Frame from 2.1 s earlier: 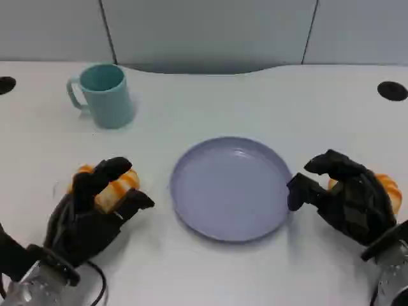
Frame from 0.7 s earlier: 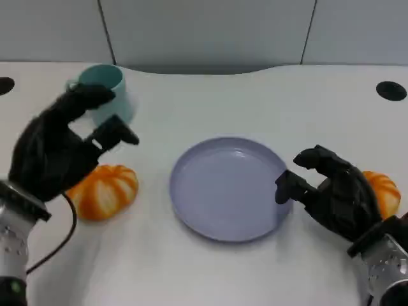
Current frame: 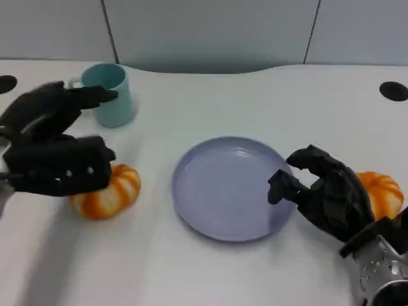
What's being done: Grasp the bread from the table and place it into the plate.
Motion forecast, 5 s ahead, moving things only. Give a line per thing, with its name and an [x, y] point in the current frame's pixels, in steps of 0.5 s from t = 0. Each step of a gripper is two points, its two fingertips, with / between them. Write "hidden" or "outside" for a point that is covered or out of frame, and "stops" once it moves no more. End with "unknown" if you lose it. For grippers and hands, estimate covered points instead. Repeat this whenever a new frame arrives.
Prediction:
orange striped bread roll: [103, 191] [103, 191] [104, 191] [105, 190] [101, 190] [89, 186] [80, 182] [78, 183] [78, 183] [83, 181] [91, 181]
left gripper: [98, 143]/[116, 95] [85, 159]/[113, 100] [83, 185]/[113, 134] [89, 195]/[116, 156] [91, 193]/[119, 169] [85, 187]/[114, 166] [78, 175]/[108, 153] [73, 169]/[100, 136] [68, 175]/[89, 123] [73, 199]/[95, 150] [81, 202]/[104, 155]
right gripper: [272, 202]/[288, 161] [276, 194]/[291, 153] [275, 195]/[290, 153] [278, 196]/[292, 155] [278, 195]/[294, 154] [278, 194]/[293, 153] [277, 192]/[292, 151] [277, 191]/[292, 150] [278, 192]/[294, 151] [282, 198]/[297, 157] [287, 202]/[304, 160]

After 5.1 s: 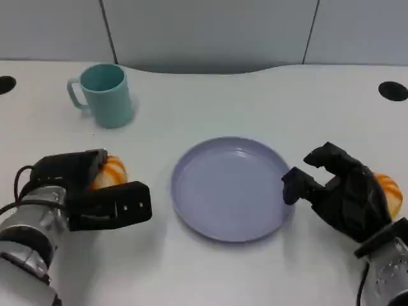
orange striped bread roll: [92, 181] [94, 183] [90, 145] [86, 107] [176, 91] [235, 101] [232, 125] [222, 153] [217, 164] stops
left gripper: [82, 201]/[105, 155] [86, 200]/[110, 161] [79, 162]/[107, 126] [73, 124]/[103, 91] [162, 113]/[193, 81] [222, 124]/[254, 94] [221, 131]/[259, 92] [213, 138]/[257, 86] [200, 121]/[245, 63] [136, 116]/[176, 61] [91, 112]/[145, 61]
right gripper: [288, 202]/[305, 160] [288, 202]/[305, 159] [283, 193]/[299, 150] [278, 183]/[293, 141] [275, 185]/[289, 144] [274, 180]/[289, 140] [273, 179]/[289, 141] [272, 181]/[288, 142] [272, 182]/[288, 143] stops

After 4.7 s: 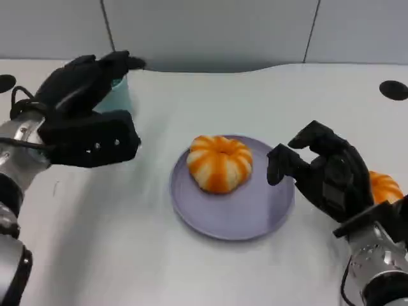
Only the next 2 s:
left gripper: [105, 117]/[143, 64] [82, 108]/[147, 60] [59, 120]/[126, 91] [61, 149]/[131, 119] [64, 177]/[136, 147]
right gripper: [272, 183]/[289, 145] [267, 184]/[284, 144] [270, 178]/[287, 140] [276, 190]/[292, 150] [282, 201]/[298, 160]

